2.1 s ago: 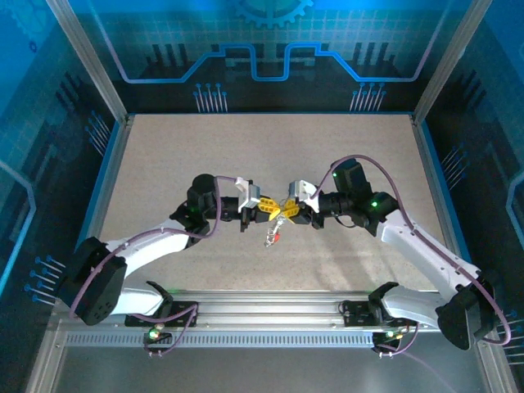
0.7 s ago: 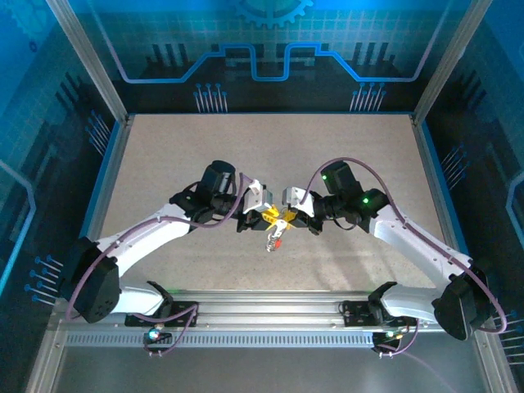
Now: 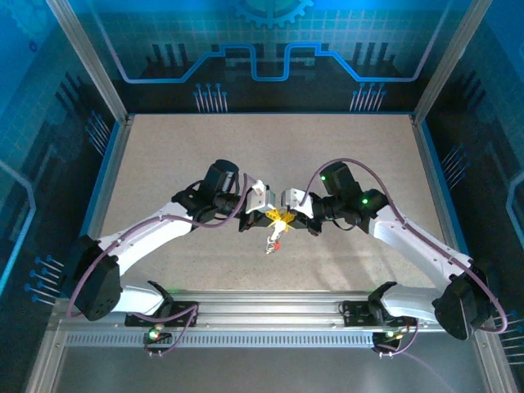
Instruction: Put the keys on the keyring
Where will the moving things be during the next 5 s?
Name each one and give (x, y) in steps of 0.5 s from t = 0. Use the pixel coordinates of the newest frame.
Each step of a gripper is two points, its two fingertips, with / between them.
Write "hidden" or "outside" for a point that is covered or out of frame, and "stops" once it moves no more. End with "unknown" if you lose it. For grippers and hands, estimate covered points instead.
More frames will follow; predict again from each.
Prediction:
red-headed key: (276, 246) (290, 243) (287, 242) (283, 241) (279, 240) (282, 243) (286, 245) (284, 245) (286, 243) (287, 239) (287, 238)

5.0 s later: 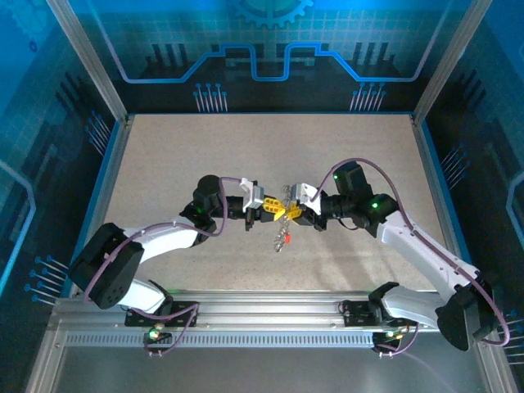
yellow-headed key: (287, 217) (288, 217) (289, 223) (287, 229) (287, 224) (287, 220) (289, 218) (289, 218) (289, 219) (289, 223) (288, 226)
red-headed key: (287, 238) (286, 239) (282, 241) (277, 246) (281, 244) (280, 239) (282, 236) (284, 237) (281, 238) (279, 242) (277, 245)
robot's left gripper: (285, 210)/(285, 210) (285, 210)/(285, 210) (284, 208)/(284, 213) (283, 218)/(283, 221) (285, 217)/(285, 218) (284, 212)/(284, 213) (284, 208)/(284, 208) (285, 210)/(285, 210) (285, 208)/(285, 210) (282, 210)/(282, 215) (279, 216)/(279, 221)

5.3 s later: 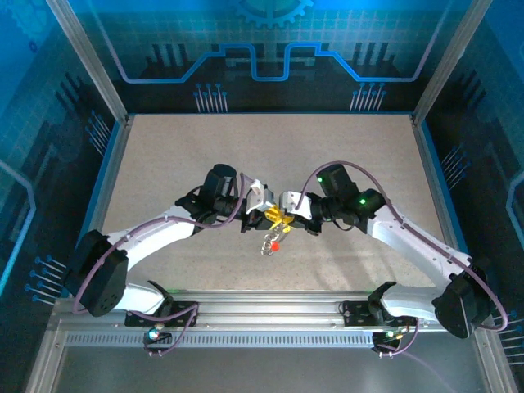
large metal keyring: (278, 228) (279, 225) (282, 225) (279, 226) (279, 222) (280, 222) (282, 218) (282, 222) (279, 226) stops
red-headed key: (274, 246) (279, 245) (286, 244) (279, 244) (274, 242) (275, 242) (279, 237) (275, 242) (279, 246) (278, 249) (284, 244)

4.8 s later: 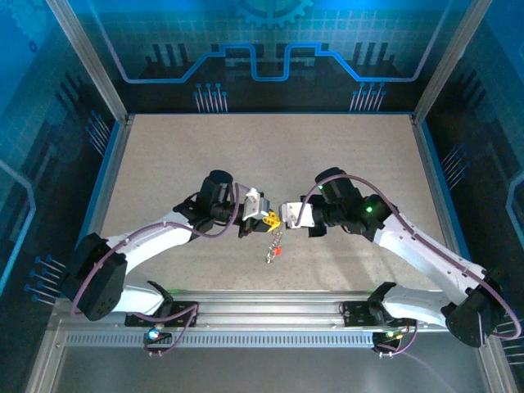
large metal keyring: (278, 230) (283, 222) (282, 213) (272, 205) (257, 209) (247, 211) (246, 212) (247, 214) (250, 214) (262, 210) (274, 205)
red-headed key: (278, 251) (290, 238) hidden hidden (246, 214) hidden hidden hidden hidden hidden (303, 210)
robot's left gripper: (279, 223)/(279, 224) (277, 214)/(277, 224) (246, 186)/(260, 206) (194, 183)/(219, 180) (185, 189)/(210, 182) (184, 189)/(209, 182) (186, 189)/(211, 183) (201, 184)/(221, 185) (201, 185)/(222, 185) (200, 186)/(221, 185) (193, 190)/(217, 186)
robot's right gripper: (290, 219)/(290, 219) (295, 203)/(294, 202) (293, 187)/(293, 187) (284, 183)/(284, 183) (261, 192)/(260, 192) (256, 196)/(256, 195) (258, 202)/(258, 202) (259, 203)/(259, 202) (270, 198)/(270, 197) (287, 192)/(287, 191) (308, 203)/(308, 203)

